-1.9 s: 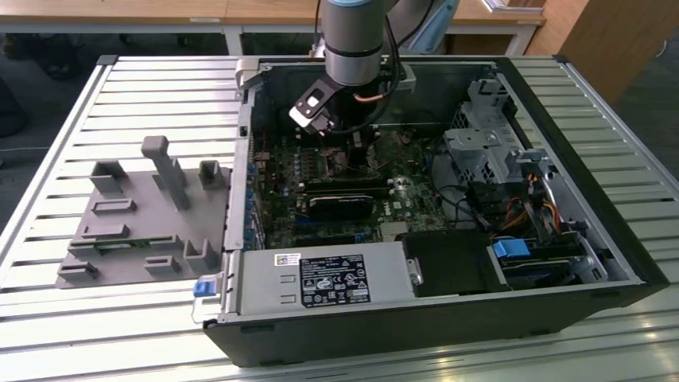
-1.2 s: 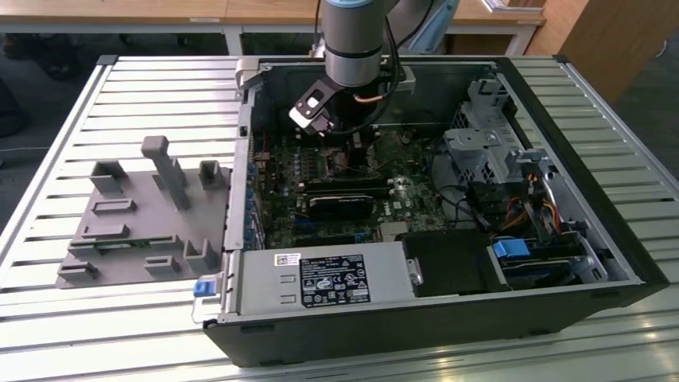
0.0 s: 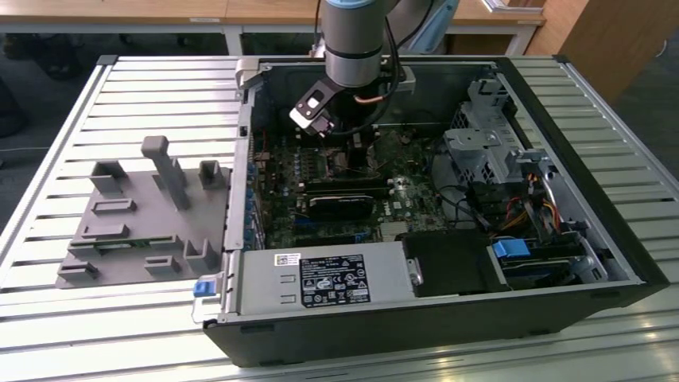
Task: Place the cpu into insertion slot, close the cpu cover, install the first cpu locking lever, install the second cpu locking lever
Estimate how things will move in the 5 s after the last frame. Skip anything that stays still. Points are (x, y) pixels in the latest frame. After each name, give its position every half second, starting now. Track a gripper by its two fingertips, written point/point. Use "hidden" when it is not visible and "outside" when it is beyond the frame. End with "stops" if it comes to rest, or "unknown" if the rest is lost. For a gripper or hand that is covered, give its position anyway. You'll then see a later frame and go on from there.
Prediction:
gripper: (357, 192)/(352, 170) (357, 192)/(352, 170) (357, 191)/(352, 169) (357, 189)/(352, 167) (357, 187)/(352, 165) (357, 185)/(352, 166) (356, 181)/(353, 170) (355, 176)/(354, 174) stops

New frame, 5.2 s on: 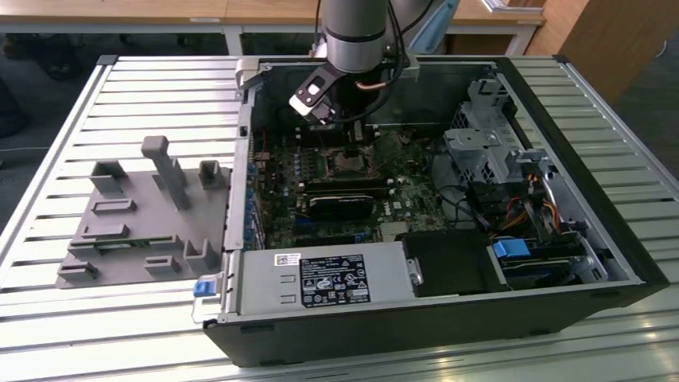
gripper: (355, 174)/(355, 174) (355, 173)/(355, 173) (355, 172)/(355, 172) (355, 171)/(355, 170) (356, 167)/(355, 167) (356, 161)/(356, 160) (356, 154)/(356, 153) (357, 155)/(357, 154) (358, 158)/(358, 158) (362, 156)/(362, 156) (369, 154)/(369, 154)

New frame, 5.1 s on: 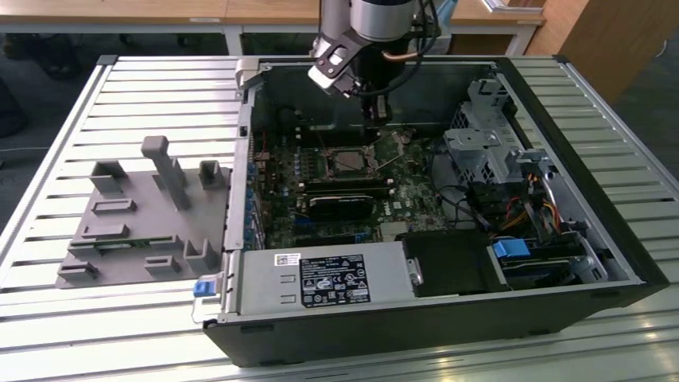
gripper: (371, 154)/(371, 154) (381, 154)/(381, 154) (385, 155)/(385, 155) (388, 156)/(388, 155) (396, 155)/(396, 155) (405, 154)/(405, 154) (407, 154)/(406, 154) (409, 154)/(409, 153) (413, 153)/(413, 153) stops

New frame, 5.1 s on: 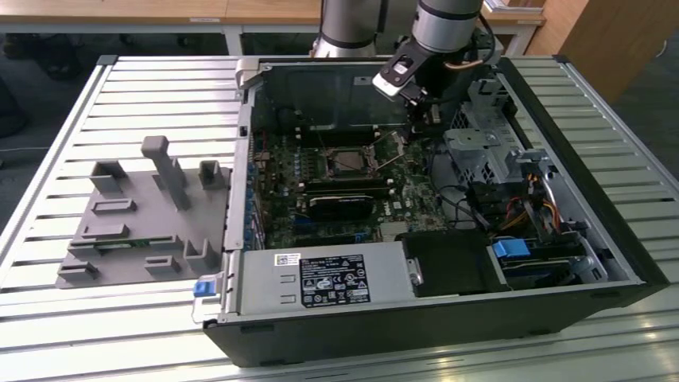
metal cpu cover: (387, 150) (387, 150) (385, 148) (383, 147) (381, 146) (378, 146) (375, 145) (372, 145) (363, 150) (349, 159) (349, 159)
gripper: (417, 154)/(417, 154) (416, 156)/(416, 156) (413, 157)/(413, 157) (406, 158)/(406, 158) (401, 159)/(401, 158) (397, 159)/(397, 159) (391, 160)/(391, 160) (387, 161)/(387, 160) (382, 161)/(382, 161) (379, 162)/(378, 162) (375, 164)/(375, 164)

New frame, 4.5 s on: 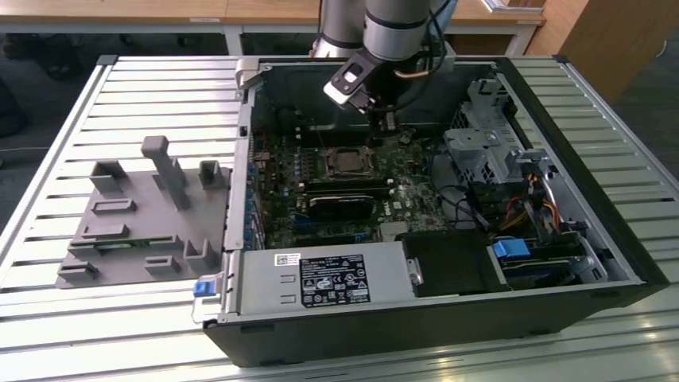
gripper: (379, 162)/(378, 162) (375, 164)/(375, 164) (363, 166)/(363, 166) (359, 168)/(359, 168) (354, 172)/(354, 171) (347, 173)/(347, 173) (343, 175)/(343, 175) (341, 178)/(341, 177) (341, 179)/(341, 178) (345, 178)/(345, 178) (347, 177)/(347, 176)

